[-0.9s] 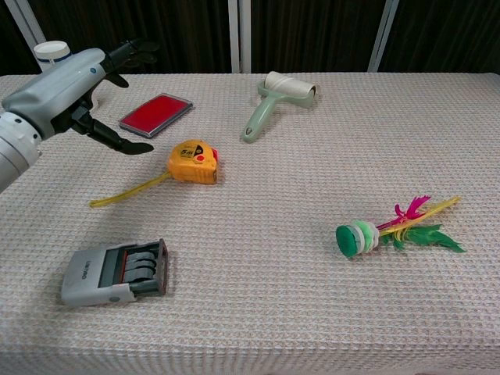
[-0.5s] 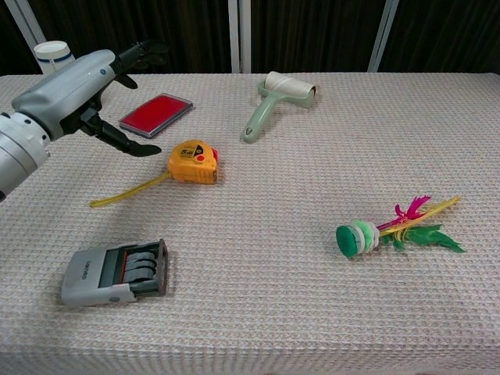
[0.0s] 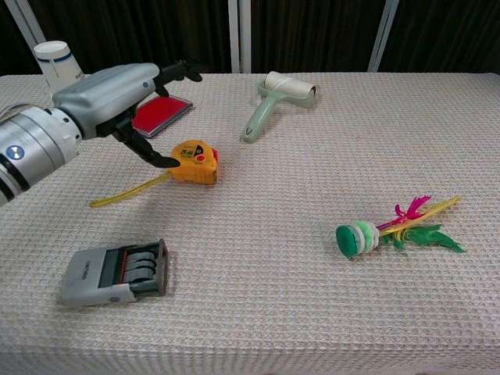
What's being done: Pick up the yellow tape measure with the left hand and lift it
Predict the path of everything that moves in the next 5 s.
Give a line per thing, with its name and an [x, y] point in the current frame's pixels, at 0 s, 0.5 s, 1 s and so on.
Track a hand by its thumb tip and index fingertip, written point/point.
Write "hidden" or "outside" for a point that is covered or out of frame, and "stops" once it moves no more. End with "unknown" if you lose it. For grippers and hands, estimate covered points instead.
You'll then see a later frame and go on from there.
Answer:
yellow tape measure: [192, 162] [192, 162] [192, 162] [193, 162] [207, 135] [248, 72] [270, 55] [282, 50] [284, 52] [285, 54] [283, 55]
left robot hand: [180, 164]/[208, 69] [187, 173]/[221, 109] [189, 178]/[216, 137] [190, 178]/[212, 145] [206, 153]/[221, 116] [249, 92]/[255, 44] [273, 74]/[273, 26] [287, 67]/[282, 22] [289, 69]/[284, 23] [291, 72]/[284, 26] [289, 73]/[283, 27]
right robot hand: outside outside outside outside outside [453, 8]/[465, 0] [357, 33]/[363, 0] [325, 41]/[329, 2] [313, 38]/[316, 14] [308, 36]/[311, 22] [308, 27]/[314, 21]

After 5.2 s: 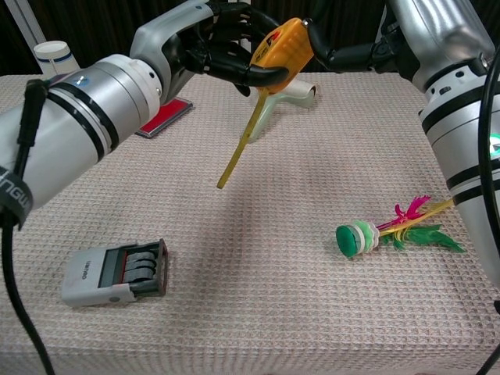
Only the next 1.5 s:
yellow tape measure: [282, 55] [262, 57] [210, 84] [145, 109]
left robot hand: [287, 73]/[282, 27] [263, 75]/[260, 30] [210, 101]/[212, 56] [145, 126]/[152, 81]
right robot hand: [308, 23]/[315, 19] [328, 3]/[333, 0] outside outside

